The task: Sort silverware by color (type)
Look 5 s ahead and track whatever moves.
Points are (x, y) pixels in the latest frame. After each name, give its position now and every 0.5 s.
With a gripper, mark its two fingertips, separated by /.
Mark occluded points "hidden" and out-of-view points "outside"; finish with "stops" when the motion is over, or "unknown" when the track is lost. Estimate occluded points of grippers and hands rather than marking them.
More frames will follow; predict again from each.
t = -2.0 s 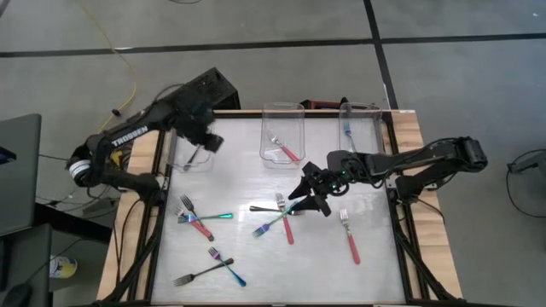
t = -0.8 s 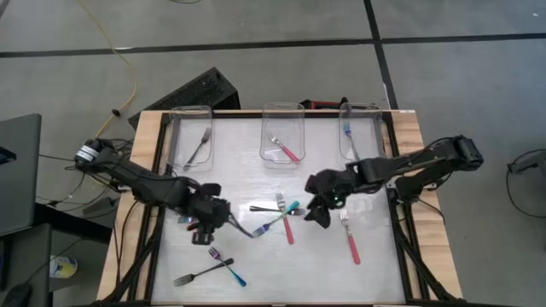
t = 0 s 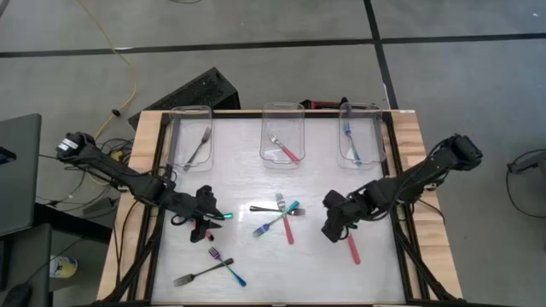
iridescent fork: (206, 217) (206, 217) (206, 217) (216, 206) (234, 200) (240, 201) (241, 203) (243, 206) (252, 205) (256, 208) (253, 204)
robot's left gripper: (223, 217)/(222, 227) (208, 208)/(209, 217) (208, 212)/(210, 219) (219, 204)/(219, 205) (243, 194)/(243, 195) (246, 200)/(246, 200) (246, 200)/(246, 200) (248, 204)/(248, 204) (258, 202)/(258, 203) (261, 206)/(261, 206) (259, 201)/(259, 201)
robot's right gripper: (325, 229)/(332, 219) (320, 213)/(324, 201) (326, 209)/(328, 196) (327, 209)/(330, 196) (311, 206)/(314, 193) (293, 205)/(292, 191) (287, 203)/(285, 188) (282, 194)/(279, 178) (274, 201)/(269, 186) (277, 194)/(272, 181) (275, 197)/(270, 186)

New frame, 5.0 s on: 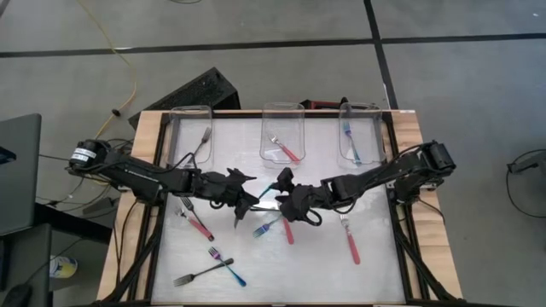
iridescent fork: (253, 204) (253, 204) (253, 205) (253, 206) (252, 205) (265, 195) (308, 161) (348, 136) (362, 133) (362, 136) (360, 140)
robot's left gripper: (259, 201)/(259, 201) (259, 200)/(259, 200) (259, 204)/(259, 204) (259, 204)/(259, 204) (259, 203)/(259, 203) (261, 193)/(262, 198) (252, 159)/(255, 164) (254, 163)/(257, 169) (254, 164)/(257, 169) (254, 167)/(257, 172) (254, 177)/(256, 183)
robot's right gripper: (275, 197)/(270, 186) (275, 197)/(270, 187) (274, 193)/(271, 185) (271, 193)/(268, 185) (271, 192)/(271, 192) (284, 194)/(284, 194) (330, 158)/(330, 158) (360, 146)/(360, 146) (371, 145)/(371, 145) (368, 146)/(371, 145) (350, 142)/(353, 141)

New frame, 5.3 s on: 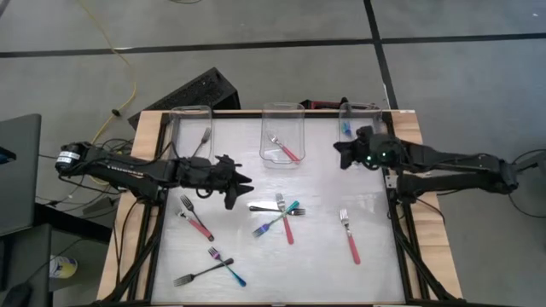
robot's left gripper: (252, 181)/(254, 188) (247, 191)/(248, 199) (250, 198)/(251, 205) (247, 211)/(247, 217) (241, 208)/(242, 214) (230, 227)/(230, 236) (228, 220)/(227, 229) (217, 222)/(218, 230) (195, 223)/(194, 232) (196, 223)/(194, 231) (199, 203)/(194, 210)
robot's right gripper: (332, 146)/(334, 144) (309, 196)/(309, 195) (310, 239)/(310, 239) (334, 257)/(335, 256) (334, 252)/(335, 251) (339, 237)/(349, 234) (280, 227)/(286, 220) (256, 222)/(257, 212) (259, 222)/(260, 213) (268, 233)/(269, 223) (268, 238)/(271, 229)

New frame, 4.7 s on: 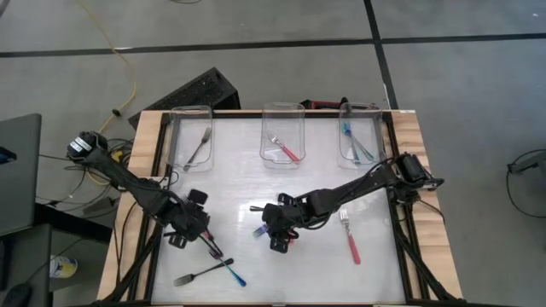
black fork: (197, 218) (197, 218) (197, 218) (197, 218) (197, 217) (207, 203) (199, 168) (191, 139) (188, 130) (193, 142) (194, 145)
robot's left gripper: (203, 218)/(199, 227) (199, 206)/(193, 212) (197, 210)/(191, 216) (198, 212)/(194, 216) (198, 214)/(198, 215) (211, 203)/(211, 203) (212, 168)/(212, 168) (183, 132)/(183, 132) (177, 122)/(177, 122) (171, 129)/(171, 129) (177, 129)/(177, 129)
robot's right gripper: (267, 233)/(269, 223) (270, 241)/(273, 232) (270, 242)/(274, 233) (272, 241)/(276, 232) (277, 241)/(281, 232) (283, 240)/(287, 231) (280, 239)/(284, 231) (275, 244)/(279, 236) (276, 249)/(280, 241) (287, 243)/(291, 234) (289, 245)/(293, 236)

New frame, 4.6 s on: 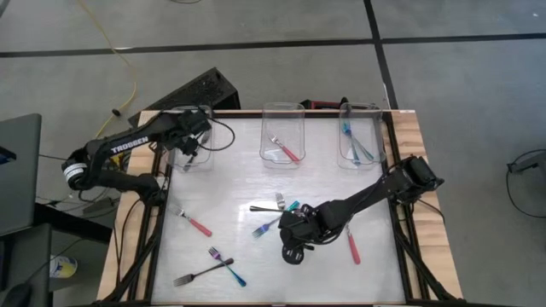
iridescent fork: (276, 219) (276, 219) (276, 219) (276, 219) (276, 219) (276, 219) (276, 219) (276, 219) hidden (335, 169) (355, 141)
robot's left gripper: (173, 130)/(173, 130) (177, 130)/(177, 130) (182, 118)/(177, 124) (216, 166)/(217, 173) (223, 221)/(222, 230) (239, 225)/(239, 234) (239, 227)/(239, 236) (239, 228)/(238, 237) (239, 228)/(238, 237) (237, 232)/(237, 241) (240, 228)/(240, 237)
robot's right gripper: (287, 242)/(291, 233) (290, 247)/(294, 238) (292, 249)/(296, 240) (285, 246)/(289, 237) (281, 242)/(283, 232) (268, 230)/(267, 221) (272, 232)/(270, 223) (273, 229)/(272, 225) (251, 225)/(251, 225) (309, 177)/(309, 177) (350, 126)/(350, 126)

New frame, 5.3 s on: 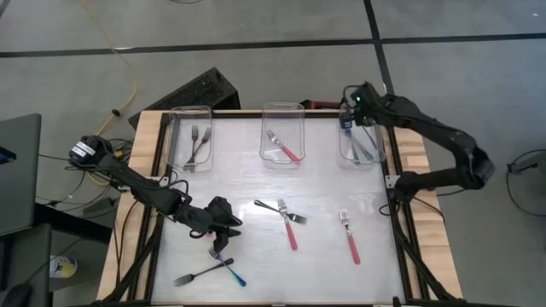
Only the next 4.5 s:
iridescent fork: (362, 126) (361, 128) (355, 144) (351, 145) stops
red-handled fork: (350, 236) (350, 236) (350, 236) (350, 236) (350, 236) (350, 236) (351, 235) (343, 231) (296, 188) (281, 135)
robot's left gripper: (240, 225)/(242, 233) (241, 218)/(244, 225) (241, 219)/(244, 224) (243, 212)/(247, 219) (246, 213)/(247, 222) (248, 209)/(249, 218) (247, 213)/(248, 222) (247, 213)/(248, 222) (246, 216)/(247, 224) (240, 229)/(241, 238)
robot's right gripper: (356, 117)/(357, 117) (358, 120)/(359, 120) (355, 121)/(363, 118) (323, 169)/(329, 163) (328, 245)/(334, 239) (344, 237)/(353, 234) (344, 238)/(351, 234) (340, 228)/(342, 227) (292, 181)/(294, 180) (275, 133)/(277, 132)

